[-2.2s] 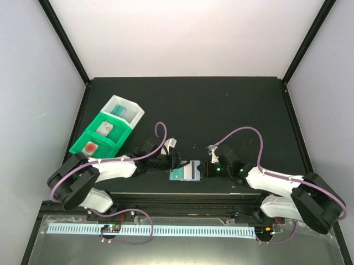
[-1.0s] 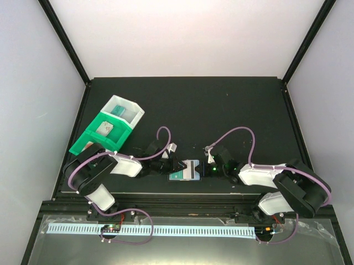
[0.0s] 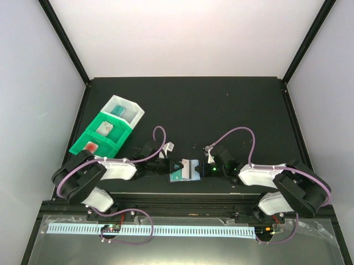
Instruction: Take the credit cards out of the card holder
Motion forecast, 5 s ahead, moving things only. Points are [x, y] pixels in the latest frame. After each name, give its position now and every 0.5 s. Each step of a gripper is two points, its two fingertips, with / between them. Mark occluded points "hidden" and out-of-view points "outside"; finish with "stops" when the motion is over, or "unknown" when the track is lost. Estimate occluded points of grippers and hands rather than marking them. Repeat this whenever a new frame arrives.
white floral credit card: [187, 169] [183, 163] [181, 157] [182, 158] [184, 161] [183, 162] [181, 159] [182, 165] [182, 162] [181, 158] [179, 156]
robot's left gripper: [183, 167]/[183, 167] [178, 162]/[178, 161] [174, 155]/[174, 156] [178, 157]/[178, 157] [180, 161]/[180, 161] [181, 162]/[181, 162] [179, 162]/[179, 162] [171, 154]/[179, 163] [166, 152]/[177, 160] [168, 154]/[175, 157] [172, 156]/[172, 156]
robot's right gripper: [196, 169]/[196, 169] [196, 170]/[197, 170] [191, 155]/[195, 157] [191, 149]/[197, 155] [189, 148]/[194, 154] [187, 151]/[191, 156] [186, 154]/[186, 154] [189, 162]/[189, 162] [190, 160]/[190, 160] [190, 155]/[190, 155] [190, 155]/[190, 155]

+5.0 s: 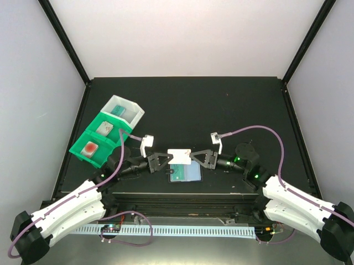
white floral credit card: [179, 156] [171, 152] [153, 140] [129, 129] [111, 129] [106, 129] stops
robot's left gripper: [171, 156]/[172, 156] [167, 153]/[167, 153] [148, 145]/[148, 145] [124, 129]/[124, 129] [109, 130]/[109, 129] [101, 127]/[101, 127] [101, 125]/[102, 124] [101, 126]/[101, 125] [100, 125]/[100, 125] [99, 125]/[99, 125] [97, 129]/[100, 125]
robot's right gripper: [190, 155]/[190, 155] [191, 155]/[194, 155] [190, 159]/[198, 158] [191, 163]/[200, 160] [191, 164]/[201, 160] [191, 165]/[202, 161] [190, 165]/[201, 161] stops

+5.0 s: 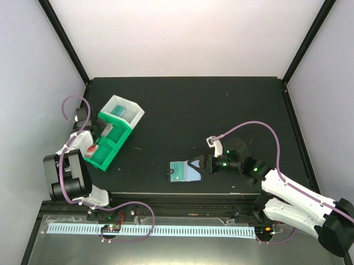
robot's left gripper: [97, 129]/[100, 124] [88, 128]/[99, 114] [111, 135]/[123, 124] [137, 145]/[147, 140] [159, 161]/[167, 159] [170, 167]/[174, 166] [171, 167]/[173, 167] [171, 170]/[171, 170] stops
robot's right gripper: [188, 163]/[201, 160] [189, 163]/[201, 160] [190, 162]/[202, 161] [192, 163]/[196, 163] [186, 166]/[189, 167] [183, 169]/[186, 169] [182, 170]/[185, 170] [182, 170]/[184, 170] [181, 169]/[183, 170] [183, 169]/[183, 169] [185, 169]/[185, 169]

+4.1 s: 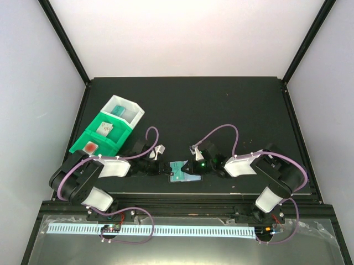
teal VIP credit card: [178, 171] [178, 171] [178, 171] [179, 171] [180, 171] [181, 171] [183, 169] [186, 166] [189, 164] [186, 157] [182, 149]
robot's left gripper: [171, 170]/[171, 170] [171, 170]/[171, 170] [171, 170]/[171, 170] [171, 170]/[171, 170] [171, 170]/[171, 170] [171, 170]/[171, 170] [170, 170]/[170, 170] [169, 170]/[169, 170] [166, 166]/[171, 165] [167, 156]/[173, 155] [171, 155]/[173, 153]
robot's right gripper: [181, 170]/[183, 170] [183, 169]/[183, 169] [184, 169]/[186, 169] [183, 169]/[185, 169] [186, 167]/[186, 167] [184, 168]/[186, 169] [185, 168]/[185, 168] [191, 167]/[191, 167] [194, 162]/[194, 162] [193, 155]/[193, 155] [190, 147]/[190, 147]

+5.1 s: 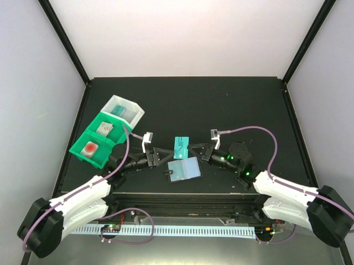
teal VIP credit card: [181, 148] [179, 157] [176, 166] [173, 173] [172, 169] [171, 163] [169, 156] [168, 151] [167, 151] [167, 151] [157, 137]
robot's left gripper: [172, 155]/[174, 153] [174, 155]/[174, 155] [172, 167]/[172, 167] [170, 177]/[170, 177] [169, 178]/[169, 178] [162, 164]/[164, 169] [158, 160]/[159, 161] [160, 158]/[160, 158] [160, 158]/[160, 158] [160, 157]/[160, 157] [156, 146]/[156, 146]
robot's right gripper: [188, 147]/[188, 147] [183, 149]/[183, 149] [185, 150]/[190, 146] [180, 167]/[183, 161] [179, 167]/[179, 167] [179, 162]/[179, 162] [178, 150]/[178, 150] [178, 146]/[178, 146] [177, 148]/[177, 148] [178, 150]/[182, 151] [186, 158]/[193, 156]

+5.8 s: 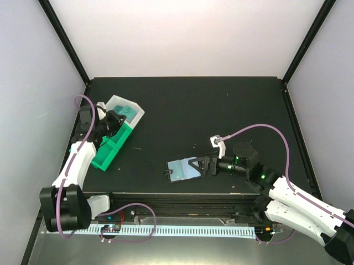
teal VIP credit card: [127, 114] [121, 109] [117, 110] stops
robot's left gripper: [124, 117]/[125, 117] [116, 107]/[116, 107] [115, 108]/[115, 108] [114, 109]/[114, 108] [114, 108]/[114, 108] [111, 108]/[112, 107] [109, 109]/[111, 104] [99, 107]/[109, 90] [117, 133]/[128, 122] [138, 143]/[148, 138] [152, 158]/[161, 158]
robot's right gripper: [189, 162]/[199, 157] [187, 161]/[198, 157] [184, 159]/[195, 156] [182, 159]/[194, 155] [182, 159]/[194, 156] [182, 158]/[194, 155] [184, 158]/[196, 154] [187, 157]/[200, 153] [189, 161]/[197, 159] [188, 166]/[194, 166] [180, 168]/[185, 167]

